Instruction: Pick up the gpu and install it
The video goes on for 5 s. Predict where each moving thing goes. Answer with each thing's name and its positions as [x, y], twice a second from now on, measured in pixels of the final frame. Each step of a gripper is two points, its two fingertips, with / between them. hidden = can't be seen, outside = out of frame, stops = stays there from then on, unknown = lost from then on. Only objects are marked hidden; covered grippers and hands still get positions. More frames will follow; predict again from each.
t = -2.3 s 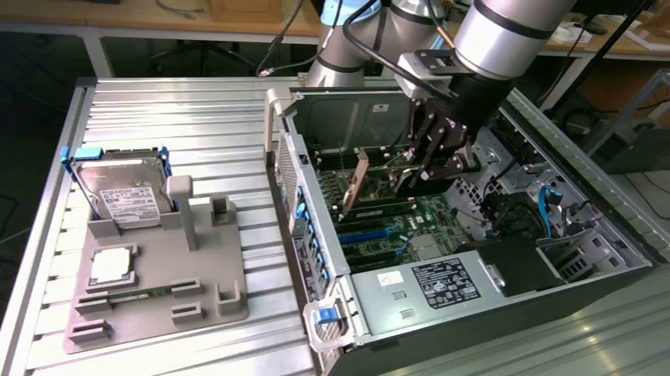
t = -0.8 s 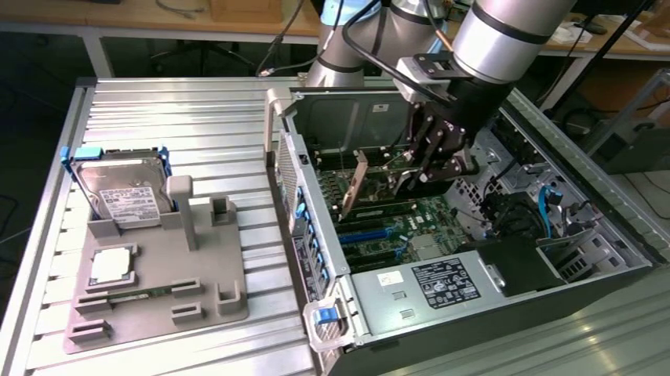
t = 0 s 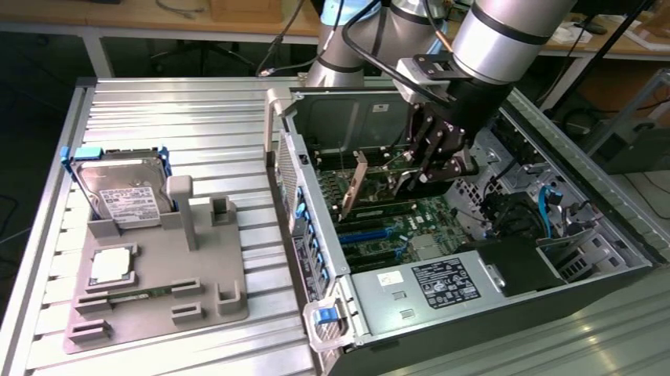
graphics card with metal bracket: [396, 187] [396, 187] [396, 187] [396, 187] [396, 187] [394, 190] [392, 193] [389, 197] [386, 199] [383, 203] [380, 207]
gripper: [409, 176]/[415, 186] [409, 176]/[415, 186] [409, 176]/[415, 186] [409, 176]/[415, 186] [409, 176]/[415, 186] [408, 178]/[413, 188] [406, 183]/[411, 192] [403, 186]/[408, 196] [400, 189]/[405, 199] [395, 193]/[400, 202] [391, 197]/[395, 207]

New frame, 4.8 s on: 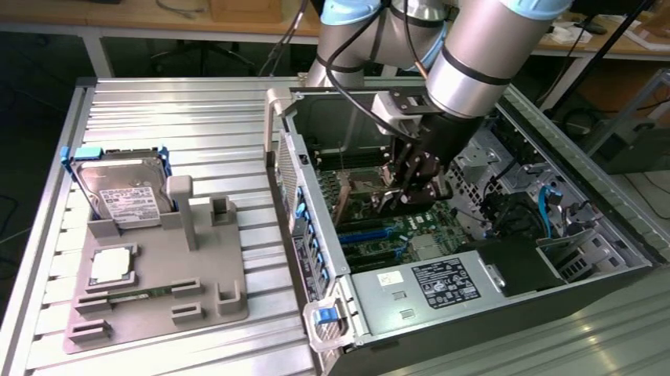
graphics card with metal bracket: [381, 206] [377, 209] [374, 211] [372, 214] [371, 215] [370, 216] [370, 218] [369, 220] stops
gripper: [393, 195]/[397, 205] [389, 199]/[393, 209] [384, 203]/[389, 212] [381, 206]/[385, 215] [380, 207]/[384, 217] [379, 209]/[383, 218] [378, 210]/[382, 220] [375, 212]/[379, 222] stops

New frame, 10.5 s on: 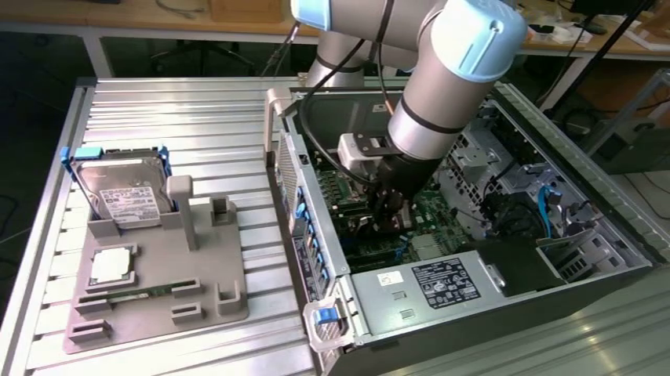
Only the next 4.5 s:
gripper: [365, 222]/[368, 232] [365, 222]/[368, 232] [365, 222]/[368, 232] [368, 204]/[376, 225] [373, 211]/[373, 211] [373, 211]/[373, 211] [371, 215]/[371, 215] [371, 216]/[371, 216] [374, 208]/[374, 208] [373, 205]/[373, 205]

